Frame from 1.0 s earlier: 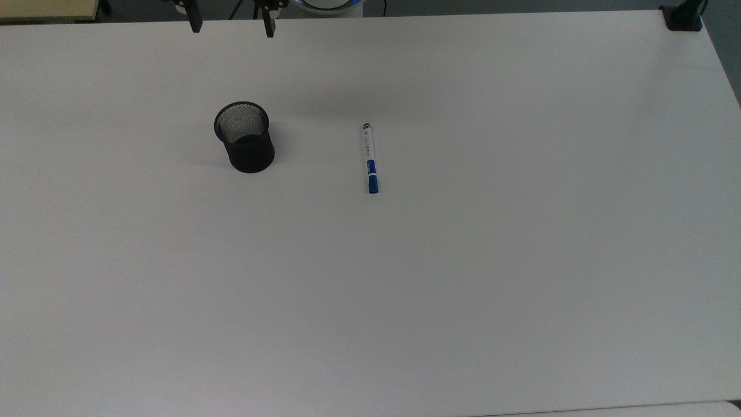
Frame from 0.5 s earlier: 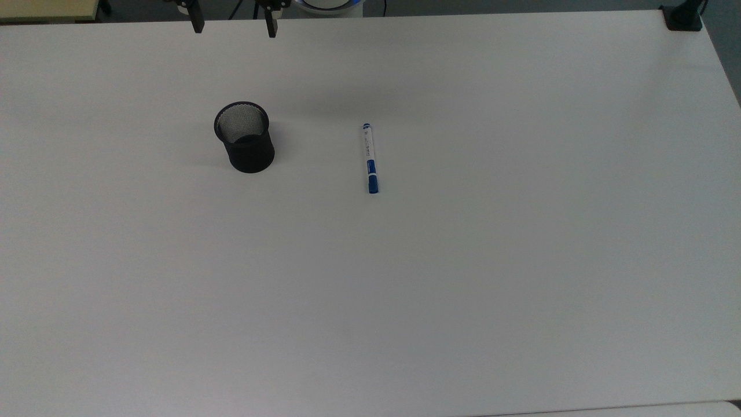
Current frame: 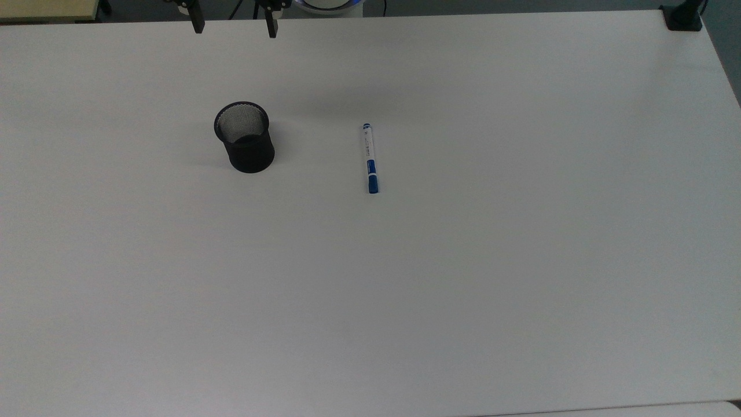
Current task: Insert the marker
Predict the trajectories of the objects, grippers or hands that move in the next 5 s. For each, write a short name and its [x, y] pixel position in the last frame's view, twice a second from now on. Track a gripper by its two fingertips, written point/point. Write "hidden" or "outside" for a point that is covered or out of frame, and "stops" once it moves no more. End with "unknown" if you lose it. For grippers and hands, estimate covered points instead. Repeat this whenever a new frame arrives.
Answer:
blue and white marker: [370, 159] [370, 159] [370, 159] [370, 159] [370, 159] [370, 159] [375, 160] [337, 128] [261, 107] [216, 115] [220, 125]
gripper: [204, 30]/[270, 34] [223, 44]/[287, 37] [299, 78]/[354, 65] [334, 141]/[384, 134] [347, 174]/[386, 172] [366, 185]/[385, 186] [373, 187]/[383, 187] [330, 146]/[341, 148] [257, 124]/[269, 125] [211, 134]/[223, 136] [217, 142]/[229, 144]

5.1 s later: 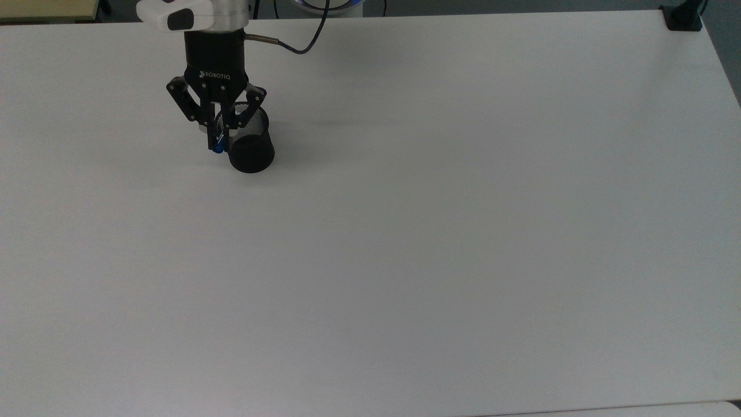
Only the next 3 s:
blue and white marker: [221, 127] [234, 135] [245, 139] stops
gripper: [216, 147]/[228, 149] [227, 156]/[239, 157] [216, 152]/[250, 156] [195, 110]/[248, 119] [189, 24]/[252, 32] [204, 5]/[269, 11] [202, 23]/[268, 26]

